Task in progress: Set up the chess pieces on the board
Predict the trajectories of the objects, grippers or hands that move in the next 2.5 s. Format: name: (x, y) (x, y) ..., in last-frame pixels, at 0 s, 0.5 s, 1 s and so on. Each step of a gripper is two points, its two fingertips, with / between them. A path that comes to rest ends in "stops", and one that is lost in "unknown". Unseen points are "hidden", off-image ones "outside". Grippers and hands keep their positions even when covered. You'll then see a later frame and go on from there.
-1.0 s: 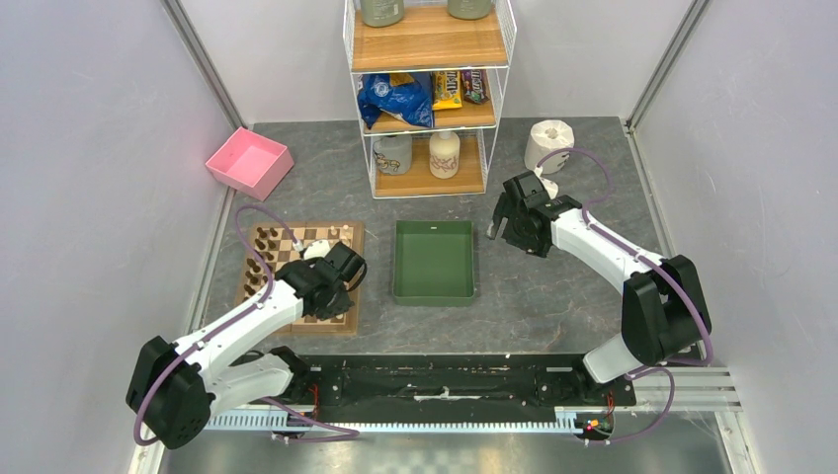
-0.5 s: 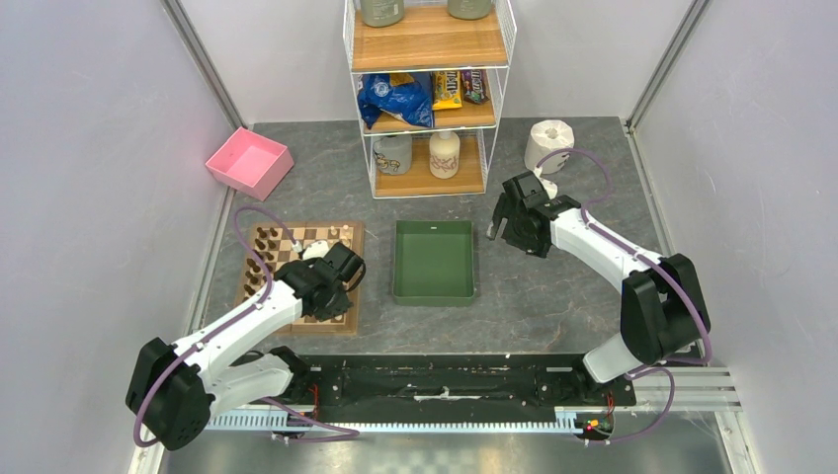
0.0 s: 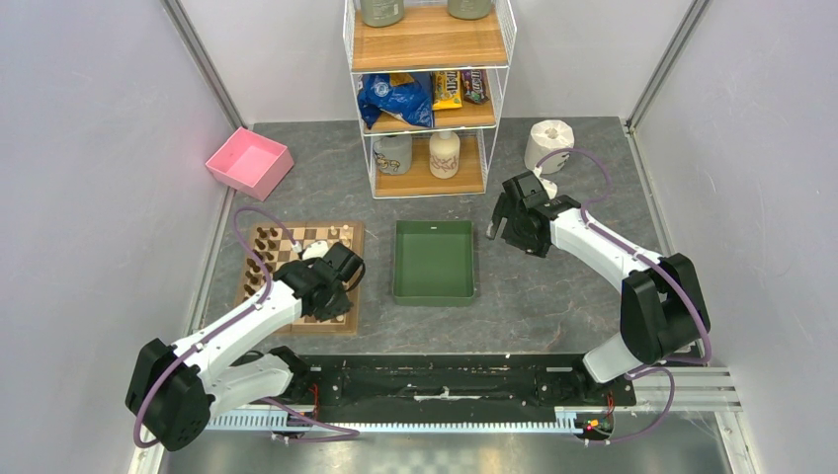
robot's left gripper: (335, 313)/(341, 310) (334, 313)/(340, 311) (334, 313)/(340, 311) (327, 309)/(342, 303) (303, 258)/(337, 244) (291, 224)/(323, 208)
robot's right gripper: (493, 237)/(526, 250) (493, 237)/(526, 250) (492, 237)/(526, 250) (492, 237)/(526, 250) (494, 229)/(527, 241) (503, 218)/(539, 229)

